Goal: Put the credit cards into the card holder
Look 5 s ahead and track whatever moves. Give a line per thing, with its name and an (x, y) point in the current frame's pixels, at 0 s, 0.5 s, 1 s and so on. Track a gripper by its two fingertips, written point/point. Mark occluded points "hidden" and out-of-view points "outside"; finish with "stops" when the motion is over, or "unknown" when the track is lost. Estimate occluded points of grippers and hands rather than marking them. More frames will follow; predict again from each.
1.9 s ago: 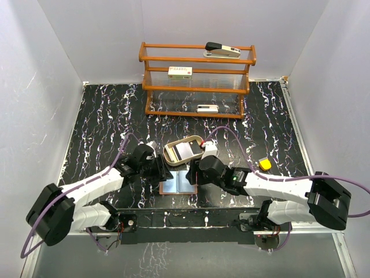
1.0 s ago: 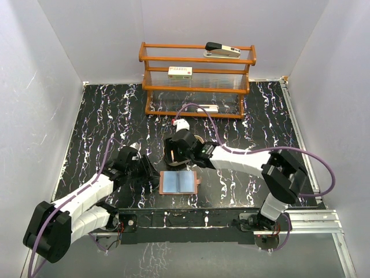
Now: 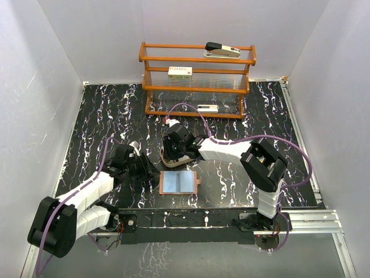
silver credit card: hidden hidden (165, 154) (171, 147) (179, 162) (182, 172) (183, 180) stops
robot's left gripper: (154, 176)/(159, 172) (155, 172)/(161, 169) (157, 172)/(163, 168) (154, 173)/(160, 169) (155, 180)/(160, 176) (158, 186)/(161, 183) (159, 187)/(162, 185) (160, 187)/(162, 185) (160, 187)/(162, 186) stops
robot's right gripper: (164, 157)/(168, 156) (163, 157)/(167, 155) (165, 154)/(166, 153) (172, 149)/(173, 149) (185, 167)/(186, 167) (185, 177)/(186, 177) (183, 180)/(184, 180) stops

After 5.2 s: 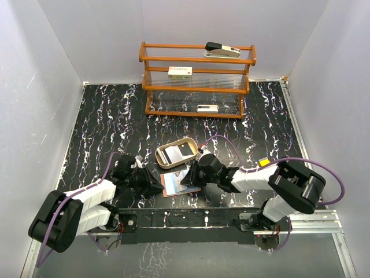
silver credit card: (183, 181) (185, 181) (187, 181) (184, 182) (180, 182) (177, 183) stops
robot's left gripper: (162, 189)/(164, 188) (162, 189)/(164, 188) (162, 189)/(164, 187) (164, 187)/(166, 185) (165, 187)/(166, 185) (164, 185)/(166, 183) (157, 181)/(161, 178) (152, 182)/(156, 179) stops
robot's right gripper: (181, 182)/(183, 182) (184, 179)/(190, 179) (186, 178)/(193, 178) (181, 178)/(188, 178) (176, 181)/(183, 180) (174, 179)/(182, 178) (162, 161)/(172, 159) (154, 156)/(164, 153) (154, 156)/(162, 153) (156, 154)/(161, 153) (158, 153)/(160, 153)

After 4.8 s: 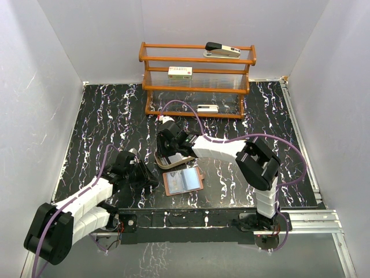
silver credit card: (165, 156) (165, 156) (165, 154) (168, 152) (174, 158) (173, 162) (173, 166) (171, 178) (172, 181) stops
robot's left gripper: (153, 183)/(157, 180) (153, 182)/(157, 179) (153, 181)/(157, 178) (157, 171)/(163, 167) (165, 161)/(169, 156) (169, 160)/(170, 158) (169, 164)/(169, 163) (168, 175)/(168, 175) (168, 178)/(169, 178) (169, 183)/(169, 182) (171, 181)/(171, 181)
robot's right gripper: (157, 154)/(160, 153) (159, 152)/(160, 152) (161, 149)/(162, 149) (169, 145)/(170, 144) (179, 153)/(180, 153) (176, 155)/(177, 155) (181, 161)/(188, 161) (193, 171)/(202, 169) (196, 173)/(204, 171) (193, 176)/(196, 175) (194, 177)/(197, 176)

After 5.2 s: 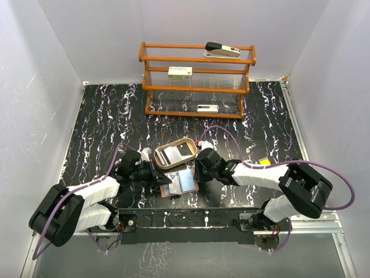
brown card holder with blue sleeves: (179, 182) (179, 182) (179, 182) (179, 182) (179, 182) (179, 182) (178, 182) (177, 182) (176, 183) (172, 183) (167, 184)
silver credit card: (171, 184) (171, 184) (171, 184) (171, 184) (171, 184) (171, 184) (170, 184) (169, 184) (168, 184) (164, 185) (159, 186)

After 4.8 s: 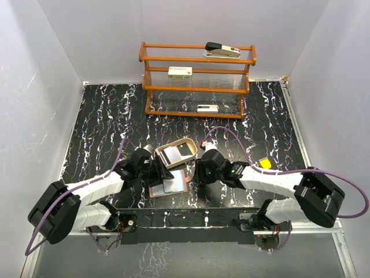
brown card holder with blue sleeves: (168, 184) (165, 184) (161, 185) (160, 185) (161, 184) (164, 183) (164, 183) (161, 184) (162, 185) stops
silver credit card: (160, 185) (156, 186) (153, 186) (152, 186) (153, 186) (155, 184) (156, 183) (152, 185) (154, 185) stops
robot's left gripper: (165, 181)/(173, 177) (162, 181)/(171, 176) (158, 182)/(169, 176) (158, 182)/(169, 176) (160, 181)/(171, 175) (165, 180)/(174, 174) (164, 180)/(174, 174) (158, 179)/(171, 173) (158, 179)/(170, 174) (161, 180)/(172, 175) (166, 179)/(175, 174)
robot's right gripper: (193, 179)/(199, 178) (191, 177)/(198, 176) (187, 176)/(195, 174) (182, 175)/(190, 174) (182, 176)/(184, 176) (179, 179)/(180, 179) (181, 178)/(182, 178) (184, 178)/(185, 178) stops

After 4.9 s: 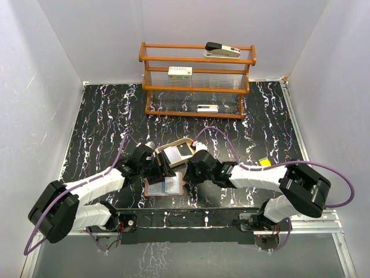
brown card holder with blue sleeves: (164, 184) (164, 184) (167, 184) (171, 183) (174, 183) (177, 182) (180, 182) (182, 181) stops
silver credit card: (156, 185) (156, 185) (159, 184) (163, 184) (166, 183) hidden hidden hidden hidden hidden hidden
silver credit card: (171, 184) (172, 184) (175, 184) (179, 183) (183, 183) hidden hidden hidden hidden hidden hidden
robot's left gripper: (165, 179)/(175, 174) (166, 180)/(176, 174) (153, 180)/(168, 174) (147, 184)/(163, 178) (155, 185)/(169, 177) (171, 177)/(178, 171) (176, 179)/(180, 176) (177, 181)/(179, 180) stops
robot's right gripper: (184, 178)/(185, 178) (184, 179)/(185, 179) (190, 181)/(191, 180) (191, 181)/(192, 181) (190, 181)/(191, 181) (187, 181)/(188, 181) (189, 180)/(190, 180) (192, 179)/(193, 179) (191, 178)/(196, 178) (189, 177)/(195, 177) (187, 179)/(194, 179)

